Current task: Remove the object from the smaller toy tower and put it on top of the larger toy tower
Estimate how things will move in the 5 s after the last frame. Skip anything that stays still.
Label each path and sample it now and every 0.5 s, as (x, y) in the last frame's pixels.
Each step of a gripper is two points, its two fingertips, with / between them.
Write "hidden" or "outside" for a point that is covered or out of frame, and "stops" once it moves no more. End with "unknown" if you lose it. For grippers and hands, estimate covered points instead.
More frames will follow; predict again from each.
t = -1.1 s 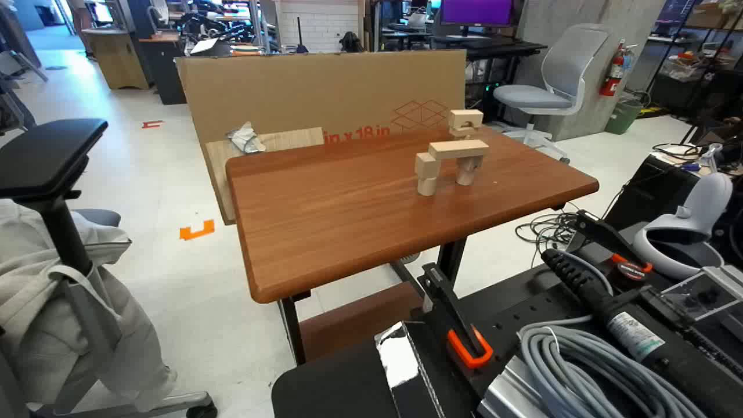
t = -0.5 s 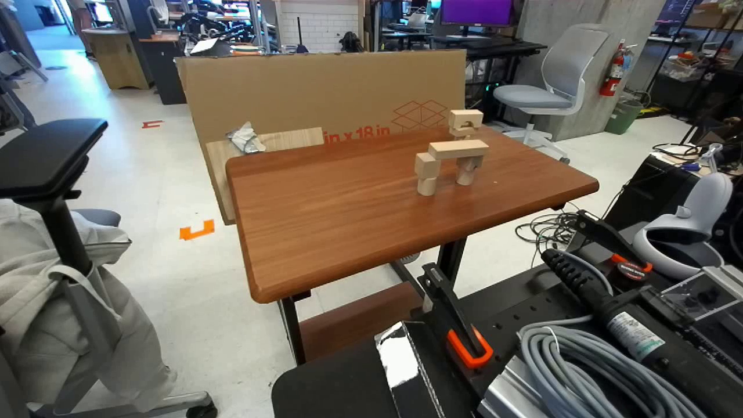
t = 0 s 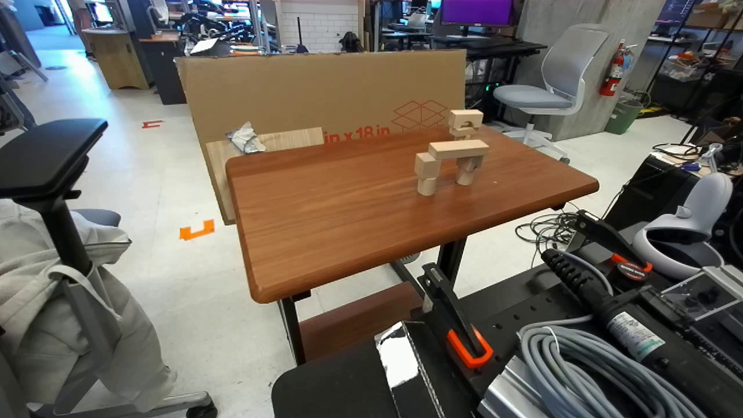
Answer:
gripper: outside outside outside/(647, 8) (594, 13)/(553, 8) (518, 29)/(475, 21) (492, 47)/(450, 41) (488, 72)/(446, 69) (486, 85)/(446, 84) (491, 100)/(452, 100) (488, 112)/(450, 113) (479, 120)/(452, 121)

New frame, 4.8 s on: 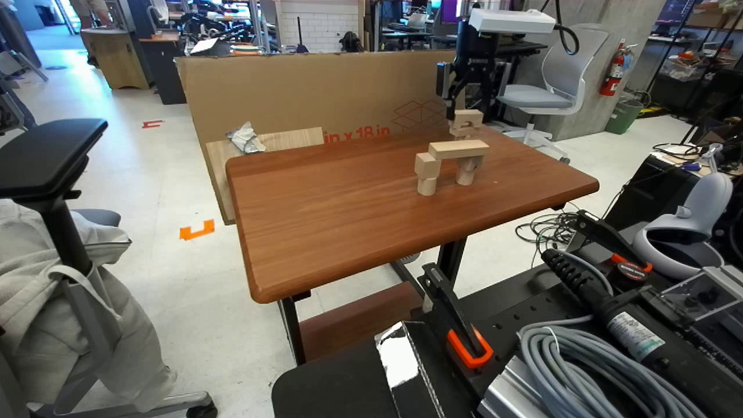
wooden arch block: (466, 120) (466, 117) (467, 111) (468, 98) (472, 95) (472, 105) (472, 116) (471, 123) (467, 127) (463, 134) (462, 135)
gripper: (483, 118)/(451, 120) (478, 119)/(451, 120) (479, 115)/(452, 119) (480, 94)/(451, 98) (484, 98)/(452, 99) (482, 111)/(449, 111) (486, 123)/(452, 124) (485, 124)/(450, 124) (483, 129)/(448, 129) (483, 134)/(442, 134) (489, 124)/(441, 126)

